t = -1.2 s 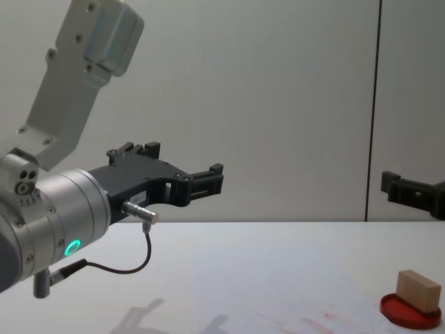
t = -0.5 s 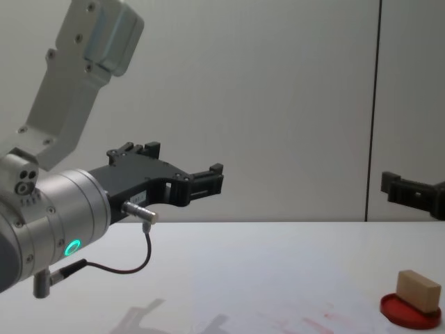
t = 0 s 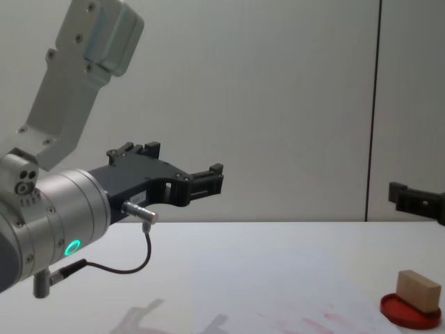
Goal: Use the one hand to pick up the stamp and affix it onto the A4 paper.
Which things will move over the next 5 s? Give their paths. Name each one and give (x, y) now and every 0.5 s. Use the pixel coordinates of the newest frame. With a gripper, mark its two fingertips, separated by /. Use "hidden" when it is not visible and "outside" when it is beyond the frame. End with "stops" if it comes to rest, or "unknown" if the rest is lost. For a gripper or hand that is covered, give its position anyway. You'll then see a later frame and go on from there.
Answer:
wooden block stamp: (419, 291) (419, 291) (419, 291) (419, 291) (419, 291) (417, 287) (416, 284) (388, 261) (347, 264) (322, 287) (316, 301)
right gripper: (394, 192)/(444, 184) (393, 220)/(444, 211) (388, 256)/(444, 246) (386, 273)/(436, 263) (383, 289)/(428, 280) (394, 284)/(425, 276) (405, 278)/(422, 272) (377, 255)/(395, 250) (337, 256)/(354, 251) (313, 279)/(329, 274) (306, 293)/(322, 288)

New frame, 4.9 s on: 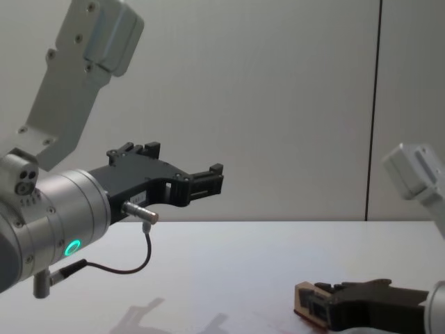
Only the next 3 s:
wooden block stamp: (314, 305) (323, 284) (333, 264) (348, 257) (372, 271) (395, 286) (410, 294)
right gripper: (304, 297)/(320, 292) (314, 277)/(330, 271) (324, 256)/(340, 251) (340, 249)/(356, 245) (363, 264)/(379, 259) (386, 279)/(402, 273) (400, 287)/(416, 282)

